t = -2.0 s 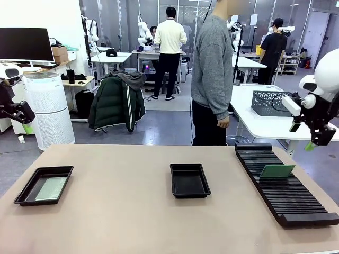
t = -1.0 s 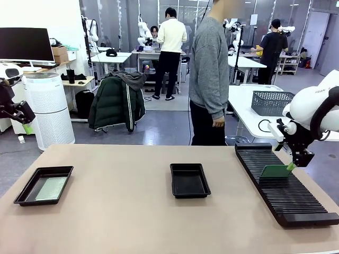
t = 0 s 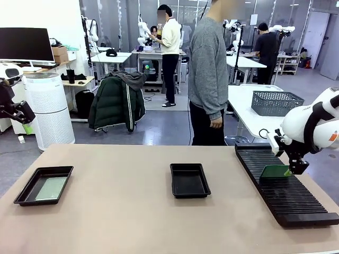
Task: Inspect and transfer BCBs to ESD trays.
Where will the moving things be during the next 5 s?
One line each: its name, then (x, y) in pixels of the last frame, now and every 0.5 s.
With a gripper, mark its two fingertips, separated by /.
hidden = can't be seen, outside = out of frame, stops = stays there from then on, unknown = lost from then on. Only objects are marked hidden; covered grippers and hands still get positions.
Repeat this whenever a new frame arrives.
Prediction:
green circuit board: (277, 171) (277, 171) (277, 171) (277, 172) (277, 172) (276, 172) (277, 170) (278, 163) (284, 151) (293, 136) (299, 122)
robot's right gripper: (278, 158)/(286, 174) (278, 162)/(282, 172) (279, 166)/(282, 171) (280, 169)/(280, 170) (280, 169)/(280, 169) (280, 169)/(280, 169) (280, 168)/(281, 168) (281, 160)/(282, 160) (285, 148)/(285, 149) (296, 130)/(296, 130) (301, 116)/(302, 117)

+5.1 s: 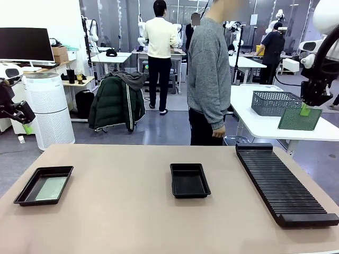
green circuit board: (300, 119) (303, 116) (302, 116) (295, 117) (269, 124) (233, 136) (209, 150) (199, 163) (195, 168) (191, 172) (187, 175)
robot's right gripper: (303, 115)/(303, 115) (305, 112)/(306, 112) (305, 112)/(305, 112) (300, 111)/(300, 112) (273, 119)/(273, 119) (236, 132)/(235, 132) (208, 146)/(208, 146) (202, 160)/(201, 160) (197, 166)/(197, 166) (194, 170)/(193, 170) (189, 173)/(189, 172)

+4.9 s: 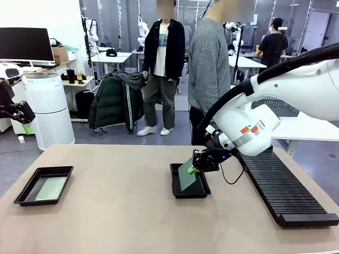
green circuit board: (188, 174) (185, 177) (185, 179) (186, 181) (186, 184) stops
robot's right gripper: (190, 172)/(190, 172) (188, 175)/(188, 175) (188, 176)/(187, 176) (191, 180)/(183, 174) (198, 178)/(181, 169) (200, 175)/(180, 168) (205, 173)/(184, 167) (211, 172)/(189, 166) stops

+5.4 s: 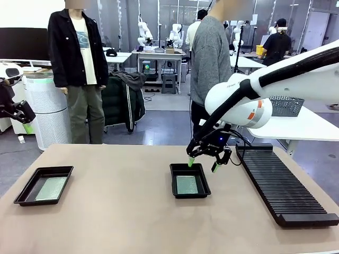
robot's left gripper: (30, 132)/(1, 133) (53, 113)/(25, 113) (102, 112)/(76, 111) (139, 121)/(114, 120) (158, 138)/(133, 137) (167, 151)/(143, 150) (181, 158)/(158, 158) (188, 167)/(165, 167) (186, 174)/(164, 173) (185, 176)/(163, 177) (178, 179)/(168, 179)
robot's right gripper: (212, 171)/(190, 165) (230, 166)/(210, 156) (250, 165)/(233, 154) (258, 162)/(241, 152) (254, 162)/(239, 151) stops

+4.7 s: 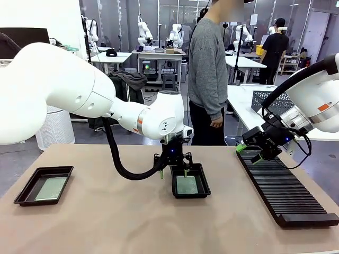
green circuit board: (186, 185) (186, 185) (186, 185) (186, 185) (185, 185) (178, 186) (161, 187) (140, 188) (119, 190) (105, 189) (98, 188)
black plastic tray: (190, 181) (190, 181) (190, 181) (189, 181) (188, 182) (180, 182) (160, 183) (138, 184) (116, 186) (101, 184) (94, 183)
robot's left gripper: (185, 176)/(163, 177) (173, 180)/(172, 180) (175, 180)/(171, 180) (173, 179)/(172, 179) (173, 180)/(172, 180) (166, 179)/(166, 179) (144, 180)/(143, 180) (122, 185)/(121, 185) (100, 186)/(99, 186) (86, 181)/(85, 182) (77, 180)/(76, 180)

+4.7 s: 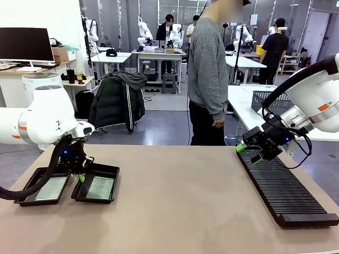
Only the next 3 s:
robot's left gripper: (82, 180)/(81, 180) (76, 180)/(76, 180) (84, 179)/(68, 180) (85, 177)/(65, 178) (84, 166)/(59, 166) (82, 148)/(56, 147) (82, 145)/(57, 144)

